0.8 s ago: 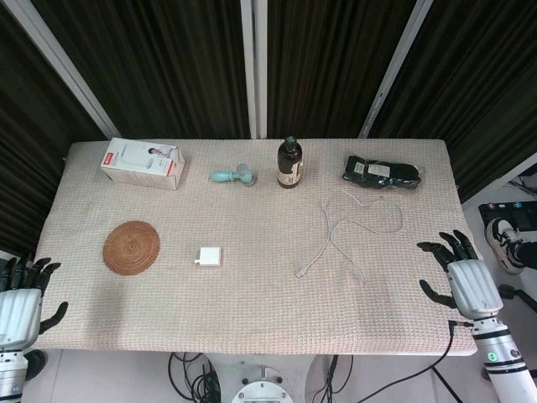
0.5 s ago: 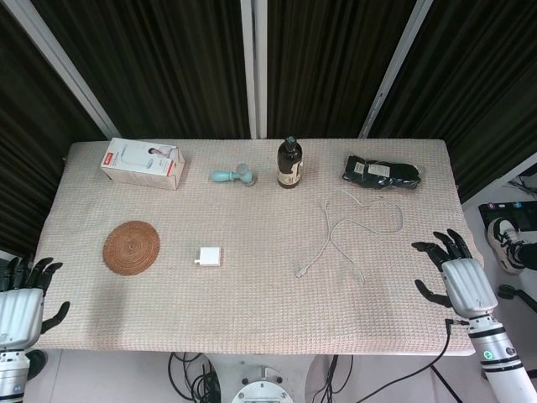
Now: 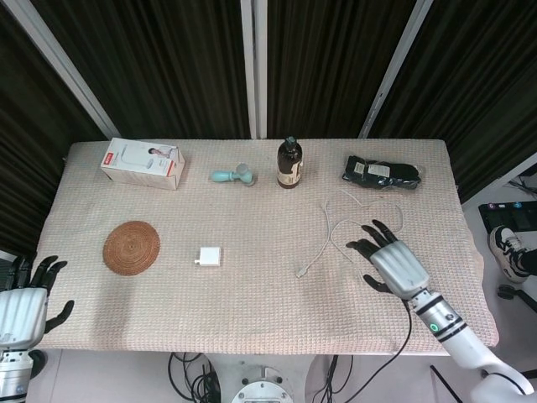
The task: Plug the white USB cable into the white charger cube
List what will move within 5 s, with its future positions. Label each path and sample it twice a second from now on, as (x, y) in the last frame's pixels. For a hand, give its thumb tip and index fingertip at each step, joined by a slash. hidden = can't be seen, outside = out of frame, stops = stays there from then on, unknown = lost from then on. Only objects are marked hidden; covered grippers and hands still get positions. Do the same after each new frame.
left robot hand: (72, 301)/(66, 263) (72, 302)/(66, 264) (71, 302)/(65, 264) (71, 302)/(65, 264) (73, 302)/(67, 263) (102, 292)/(103, 254) (163, 277)/(172, 243) (206, 272)/(217, 242) (203, 269)/(215, 242) (206, 267)/(216, 243) (206, 265)/(214, 242)
right robot hand: (365, 276)/(347, 245) (328, 274)/(313, 253) (305, 273)/(293, 258) (305, 272)/(294, 259) (306, 269)/(297, 257) (316, 261)/(308, 251) (329, 245)/(324, 236) (331, 237)/(326, 228) stops

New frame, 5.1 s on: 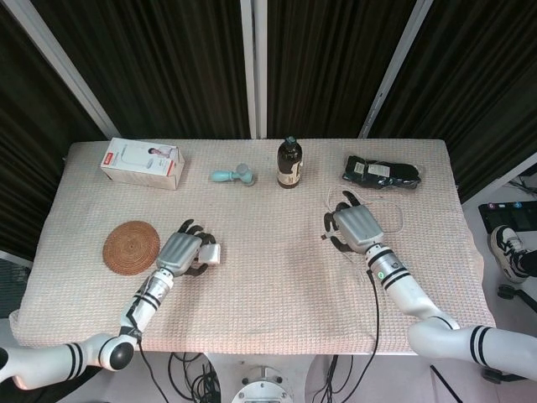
white charger cube: (209, 254) (201, 243) (206, 231) (212, 227) (216, 226) (219, 227) (220, 226) (222, 226) (220, 228) (206, 233) (204, 233)
white USB cable: (356, 221) (347, 223) (340, 223) (337, 222) (335, 222) (334, 222) (333, 222) (333, 222) (332, 223) (324, 225) (322, 226)
left robot hand: (206, 264)/(214, 242) (200, 256)/(203, 231) (206, 243)/(207, 217) (212, 238)/(211, 213) (216, 238)/(214, 213) (219, 238)/(217, 213) (220, 238)/(220, 213) (222, 238)/(221, 213) (219, 240)/(217, 215) (192, 247)/(189, 221) (117, 256)/(111, 224)
right robot hand: (331, 238)/(327, 230) (287, 242)/(282, 233) (257, 234)/(254, 226) (246, 228)/(244, 220) (241, 224)/(239, 216) (239, 224)/(236, 216) (237, 225)/(234, 217) (236, 227)/(233, 218) (243, 233)/(239, 210) (279, 235)/(273, 183) (354, 242)/(353, 196)

